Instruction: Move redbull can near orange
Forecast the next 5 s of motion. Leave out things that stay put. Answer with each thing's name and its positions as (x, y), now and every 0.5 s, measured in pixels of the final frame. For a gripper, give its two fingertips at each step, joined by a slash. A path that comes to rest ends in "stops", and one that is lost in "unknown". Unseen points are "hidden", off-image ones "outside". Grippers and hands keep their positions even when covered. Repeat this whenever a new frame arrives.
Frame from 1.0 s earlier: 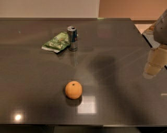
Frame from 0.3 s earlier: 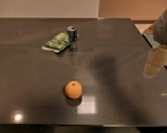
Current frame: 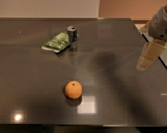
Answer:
Red Bull can: (73, 38) (73, 38) (73, 38) (73, 38) (73, 38) (73, 38) (73, 38) (73, 38) (73, 38) (78, 39) (83, 40)
beige robot gripper: (140, 69)/(140, 31) (119, 56)/(123, 25) (101, 47)/(108, 21) (90, 43)/(99, 20) (81, 41)/(91, 20) (74, 41)/(84, 21) (70, 41)/(81, 22) (68, 40)/(77, 24) (68, 37)/(71, 30) (74, 36)/(77, 29) (80, 36)/(83, 29)

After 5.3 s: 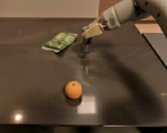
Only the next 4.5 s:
Red Bull can: (86, 40) (92, 46) (97, 53) (100, 59) (99, 64) (97, 69) (96, 72) (95, 75) (95, 76) (95, 77)
beige robot gripper: (84, 36)/(86, 28) (89, 43)/(91, 34) (95, 50)/(96, 40) (99, 56)/(99, 45) (98, 61)/(97, 50) (96, 66)/(95, 54) (94, 71)/(94, 58) (93, 74)/(93, 60) (95, 80)/(94, 57) (98, 88)/(96, 51)

